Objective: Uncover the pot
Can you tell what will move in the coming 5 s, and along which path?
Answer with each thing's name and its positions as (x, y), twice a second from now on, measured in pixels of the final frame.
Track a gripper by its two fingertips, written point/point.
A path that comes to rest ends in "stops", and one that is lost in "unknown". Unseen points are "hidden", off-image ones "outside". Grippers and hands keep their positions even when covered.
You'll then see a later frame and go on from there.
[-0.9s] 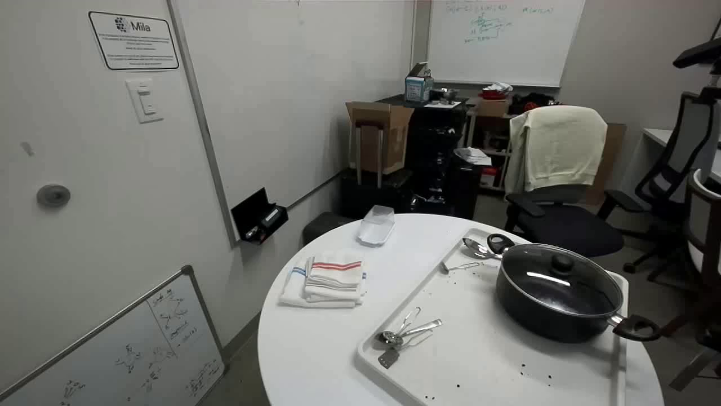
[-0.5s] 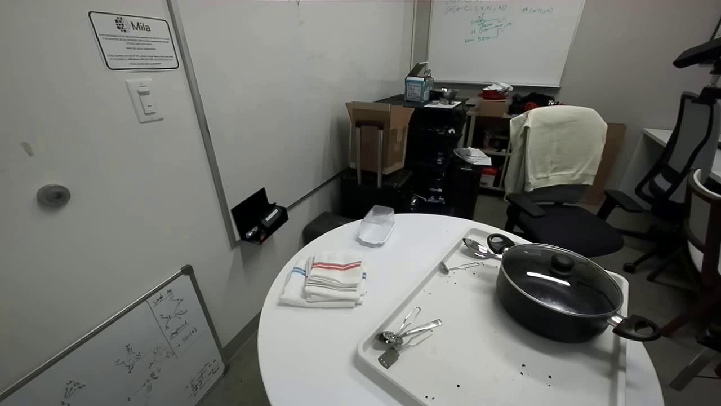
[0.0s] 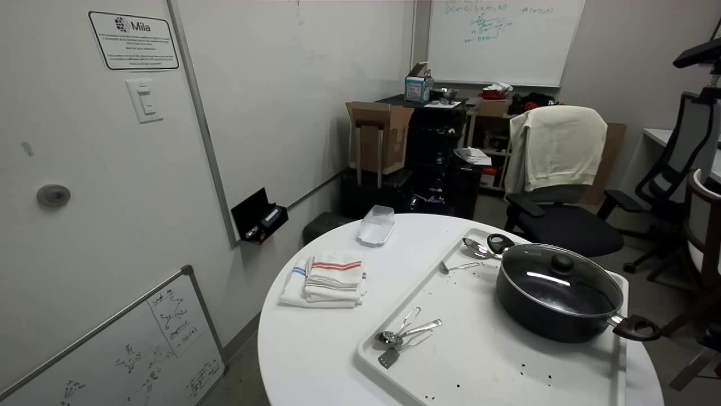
gripper: outside outside (702, 160)/(667, 167) (657, 191)/(624, 201) (632, 209)/(604, 222) (601, 218)/(578, 231) (578, 236)/(557, 251) (574, 252)/(554, 268) (569, 260)/(555, 273) (564, 258)/(554, 267) (567, 255)/(558, 263)

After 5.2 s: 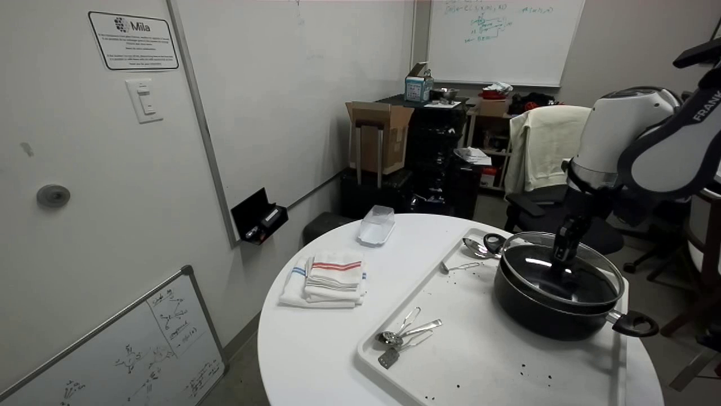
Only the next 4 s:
glass lid with black knob: (562, 266) (559, 267) (547, 290) (534, 324) (521, 352) (513, 369) (509, 376) stops
gripper: (569, 250)/(559, 258) (564, 248)/(555, 257) (549, 266)/(544, 279) (534, 297)/(530, 316) (522, 328)/(519, 349) (517, 349)/(513, 370) (511, 351)/(506, 371) (519, 345)/(510, 377) (529, 342)/(521, 379)

